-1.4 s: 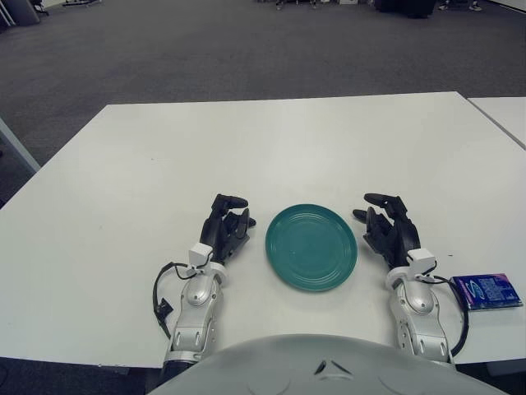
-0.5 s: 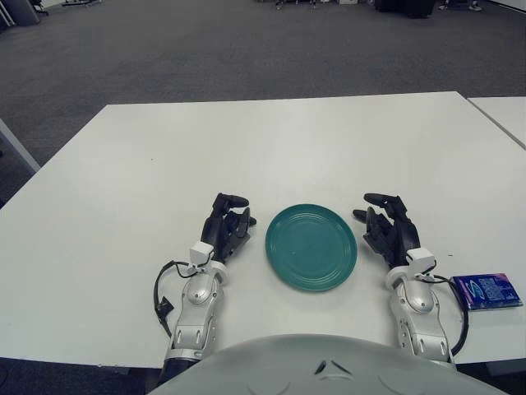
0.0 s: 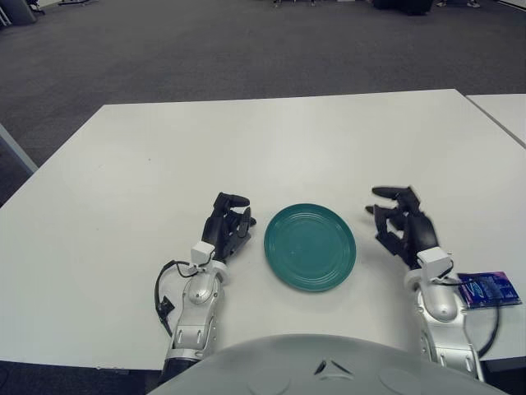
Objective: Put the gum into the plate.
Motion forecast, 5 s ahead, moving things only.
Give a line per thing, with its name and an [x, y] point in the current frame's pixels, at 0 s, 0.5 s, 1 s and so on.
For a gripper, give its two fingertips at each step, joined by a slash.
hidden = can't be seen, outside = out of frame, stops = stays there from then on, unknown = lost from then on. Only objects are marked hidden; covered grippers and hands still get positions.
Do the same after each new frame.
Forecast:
blue gum pack: [487, 291] [488, 295] [490, 298] [491, 301] [491, 301] [491, 301] [491, 301] [491, 301] [491, 301] [491, 301] [495, 306]
left: [249, 207]/[249, 202] [250, 207]/[250, 202] [251, 207]/[251, 202] [252, 207]/[252, 203] [252, 208]/[252, 203] [251, 208]/[251, 203] [248, 207]/[248, 202] [246, 207]/[246, 202] [243, 204]/[244, 199] [240, 201]/[240, 196] [238, 198]/[238, 193]
right: [376, 205]/[372, 190] [395, 209]/[398, 181] [414, 213]/[423, 172] [430, 218]/[445, 166] [435, 223]/[450, 170] [439, 229]/[454, 174] [443, 235]/[456, 179] [444, 247]/[453, 197] [450, 254]/[460, 210] [444, 269]/[453, 233] [430, 259]/[442, 228]

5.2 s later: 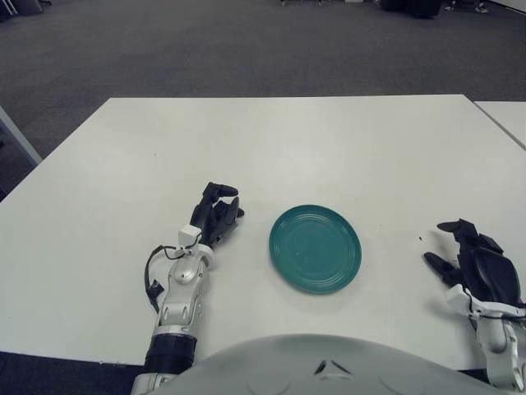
blue gum pack: [496, 309] [496, 306] [490, 296] [475, 275] [451, 258] [429, 245] [420, 239] [413, 234] [412, 233] [413, 233] hidden
left: [238, 197]/[238, 193] [238, 198]/[238, 194] [238, 199]/[238, 194] [239, 199]/[239, 194] [241, 200]/[241, 196] [243, 200]/[243, 196] [245, 200]/[245, 195] [247, 200]/[247, 195] stops
right: [425, 254]/[437, 225] [440, 246]/[454, 218] [443, 235]/[457, 209] [427, 221]/[439, 196] [404, 210]/[414, 185] [381, 200]/[390, 176] [371, 196]/[377, 172] [364, 192]/[371, 170] [356, 195]/[363, 171] [348, 200]/[356, 171] [357, 201]/[365, 167]

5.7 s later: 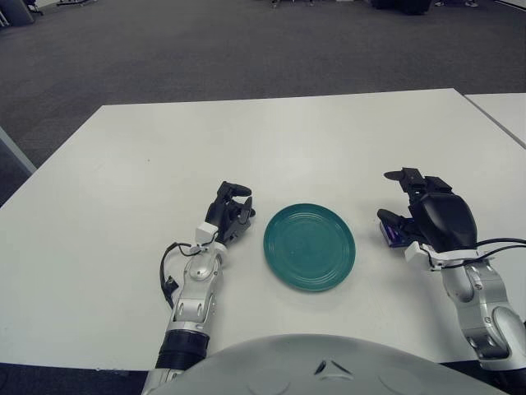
blue gum pack: [409, 232] [409, 232] [409, 233] [408, 232] [408, 232] [409, 232] [410, 233] [410, 235] [408, 237] [406, 241] [398, 234]
right: [378, 212]/[385, 174] [387, 235]/[392, 198] [387, 243]/[394, 209] [385, 243]/[391, 210] [386, 245]/[390, 212] [387, 251]/[388, 216] [387, 255]/[386, 218] [386, 253]/[386, 221] [383, 250]/[386, 224] [380, 248]/[384, 227] [373, 239]/[378, 221]

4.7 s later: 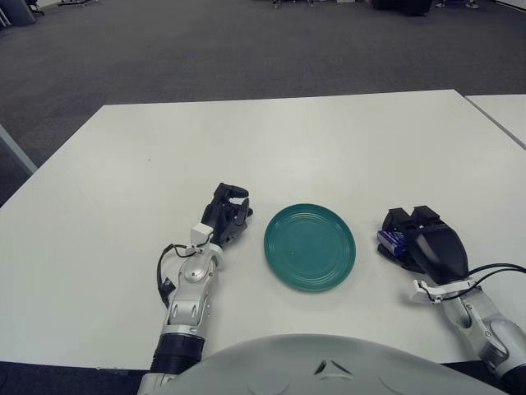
blue gum pack: [404, 242] [386, 220] [352, 210] [323, 230] [315, 238] [313, 237] [314, 233] [311, 240] stops
left: [247, 198]/[248, 194] [247, 197]/[247, 193] [251, 197]/[251, 193] [254, 197]/[253, 192] [250, 195]/[249, 190] [245, 192]/[245, 186] [240, 191]/[243, 182] [239, 192]/[242, 181] [240, 192]/[243, 182] [242, 196]/[245, 184] [243, 202]/[248, 190]
right: [378, 247]/[384, 228] [362, 226]/[366, 207] [329, 219]/[331, 198] [303, 241]/[302, 221] [297, 252]/[293, 229] [296, 254]/[291, 227] [298, 254]/[291, 219] [296, 254]/[283, 205] [301, 250]/[290, 197] [330, 224]/[327, 185] [356, 206]/[359, 177]

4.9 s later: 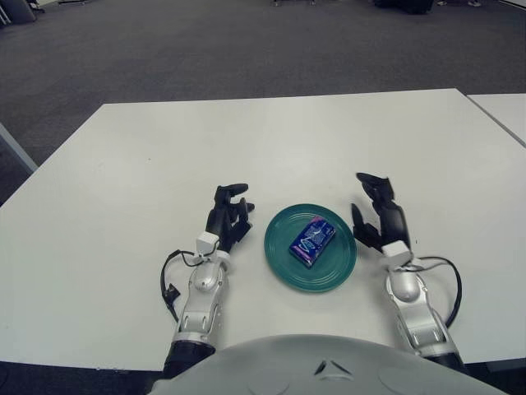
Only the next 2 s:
left: [243, 198]/[247, 187] [244, 215]/[249, 203] [244, 224]/[251, 212] stops
right: [353, 204]/[357, 174] [369, 213]/[369, 188] [379, 219]/[376, 196] stops

